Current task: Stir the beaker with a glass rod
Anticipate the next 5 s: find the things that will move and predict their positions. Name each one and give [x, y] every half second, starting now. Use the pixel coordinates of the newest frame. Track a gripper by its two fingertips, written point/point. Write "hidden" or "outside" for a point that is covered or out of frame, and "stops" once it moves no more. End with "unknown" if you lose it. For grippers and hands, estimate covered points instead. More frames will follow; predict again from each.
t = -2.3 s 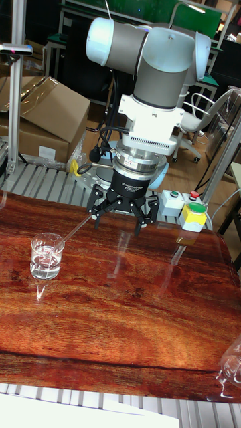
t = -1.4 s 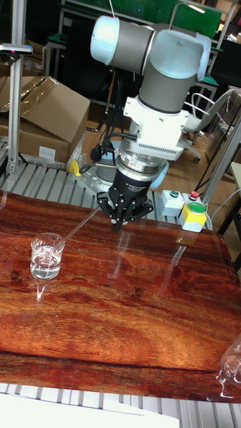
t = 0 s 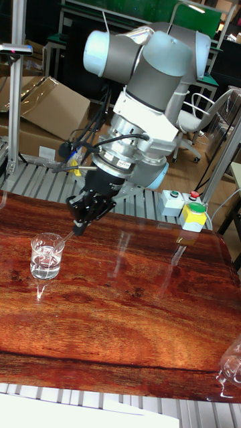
black two-finger gripper: [77, 235]/[80, 233] [73, 236]/[77, 234] [73, 232]/[76, 230] [74, 224]/[78, 222] [78, 215]/[82, 214] [85, 215]/[88, 213] [87, 215]/[89, 211] [82, 214]/[85, 208] [91, 218]/[90, 210] [96, 220]/[94, 211] [97, 221]/[93, 213]

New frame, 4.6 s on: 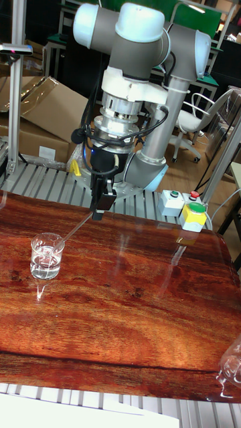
black two-finger gripper: [97, 220]/[94, 211] [97, 222]/[92, 213] [96, 221]/[90, 212] [93, 217]/[88, 209] [98, 218]/[92, 210] [99, 218]/[94, 210] [99, 216]/[94, 208] [98, 214]/[93, 206] [93, 212]/[90, 203] [87, 210]/[87, 201] [83, 206]/[88, 199]

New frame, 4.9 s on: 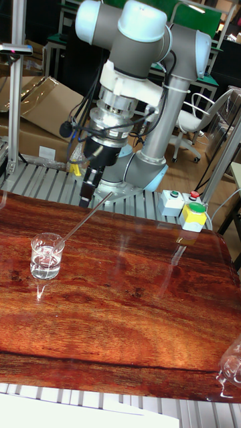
black two-finger gripper: [83, 207]/[87, 199] [82, 204]/[90, 198] [84, 202]/[95, 198] [88, 203]/[99, 199] [92, 203]/[104, 199] [94, 205]/[106, 201] [96, 207]/[108, 203] [98, 208]/[110, 205] [100, 209]/[112, 206] [103, 210]/[115, 208] [104, 211]/[117, 209]

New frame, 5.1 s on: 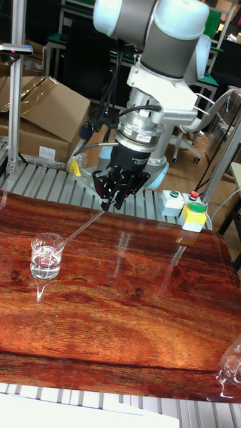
glass stirring rod: [75, 234] [75, 234] [75, 236] [75, 236] [75, 237] [75, 237] [75, 236] [75, 235] [75, 234] [73, 232] [71, 231]
glass beaker with liquid: [46, 256] [46, 256] [46, 256] [46, 256] [46, 256] [46, 256] [47, 253] [48, 251] [49, 248] [48, 247] [47, 246]
black two-finger gripper: [104, 211]/[117, 209] [103, 212]/[116, 211] [102, 212]/[114, 212] [103, 214]/[116, 214] [104, 216]/[115, 217] [102, 219]/[113, 219] [102, 217]/[111, 218] [102, 216]/[109, 216] [102, 214]/[107, 214] [101, 212]/[106, 212] [100, 210]/[106, 209]

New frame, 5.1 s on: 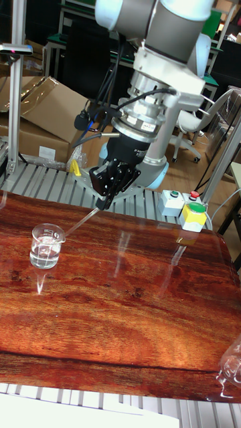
glass stirring rod: [71, 230] [72, 228] [73, 225] [73, 225] [73, 225] [73, 226] [74, 227] [74, 228] [73, 226] [71, 223] [69, 220]
black two-finger gripper: [100, 209]/[105, 208] [101, 204]/[106, 204] [102, 199]/[108, 198] [102, 199]/[108, 198] [102, 199]/[108, 198] [103, 199]/[108, 199] [103, 200]/[109, 199] [104, 200]/[109, 199] [103, 198]/[108, 197] [100, 194]/[105, 193] [98, 191]/[103, 190]

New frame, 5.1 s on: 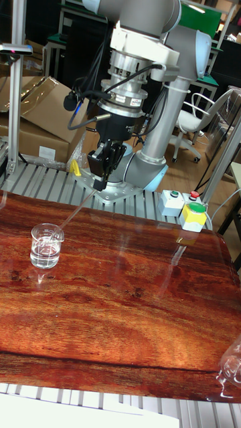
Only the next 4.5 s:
glass stirring rod: [69, 219] [70, 221] [71, 222] [73, 223] [76, 226] [78, 227] [77, 226] [74, 224] [71, 221] [68, 219]
glass beaker with liquid: [46, 246] [46, 246] [46, 246] [47, 246] [50, 245] [51, 245] [50, 246] [49, 246] [47, 247] [46, 247]
black two-finger gripper: [97, 190]/[102, 189] [98, 191]/[103, 190] [99, 191]/[105, 190] [101, 192]/[107, 191] [105, 192]/[110, 191] [107, 192]/[112, 191] [107, 192]/[111, 190] [104, 190]/[108, 189] [100, 188]/[104, 187] [97, 187]/[100, 185]

